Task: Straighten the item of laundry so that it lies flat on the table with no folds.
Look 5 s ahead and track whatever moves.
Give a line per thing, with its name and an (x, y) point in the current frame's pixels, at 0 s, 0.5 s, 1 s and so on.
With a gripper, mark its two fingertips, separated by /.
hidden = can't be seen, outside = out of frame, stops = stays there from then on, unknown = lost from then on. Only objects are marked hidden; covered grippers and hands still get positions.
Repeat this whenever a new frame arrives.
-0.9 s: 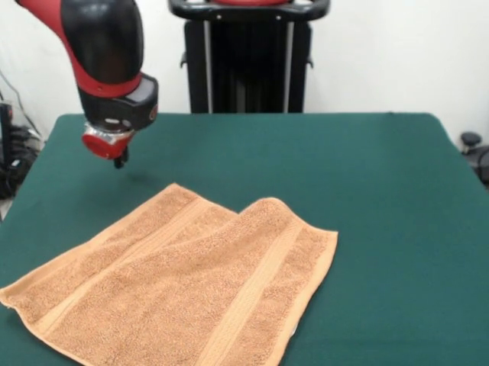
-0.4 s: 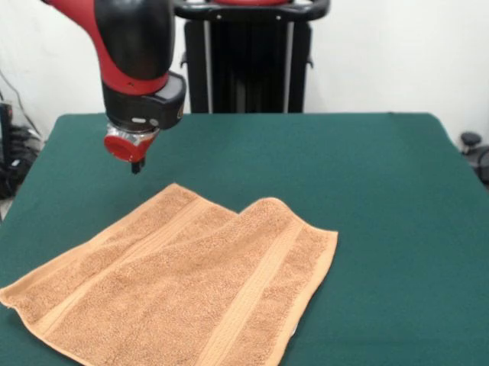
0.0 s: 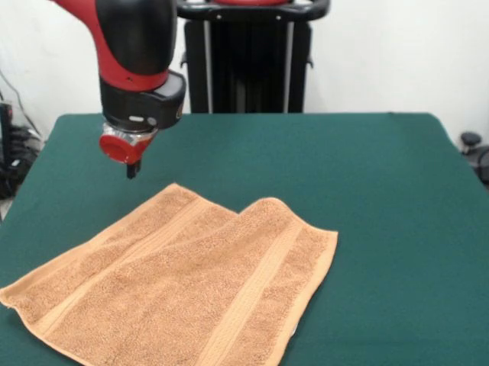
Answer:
gripper: (122, 182)/(122, 182) (101, 202)/(101, 202) (127, 214)/(127, 214) (136, 218)/(136, 218) (132, 221)/(132, 221) (132, 222)/(132, 222) (131, 222)/(131, 222) stops

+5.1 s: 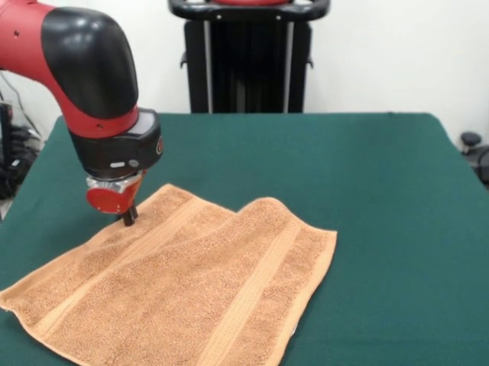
orange towel: (177, 288) (175, 287) (170, 287) (163, 289) stops
gripper: (128, 223)/(128, 223) (123, 223)/(123, 223) (104, 225)/(104, 225) (84, 229)/(84, 229) (79, 231)/(79, 231) (81, 230)/(81, 230) (85, 230)/(85, 230) (85, 230)/(85, 230) (85, 228)/(85, 228) (99, 203)/(99, 203) (93, 163)/(93, 163)

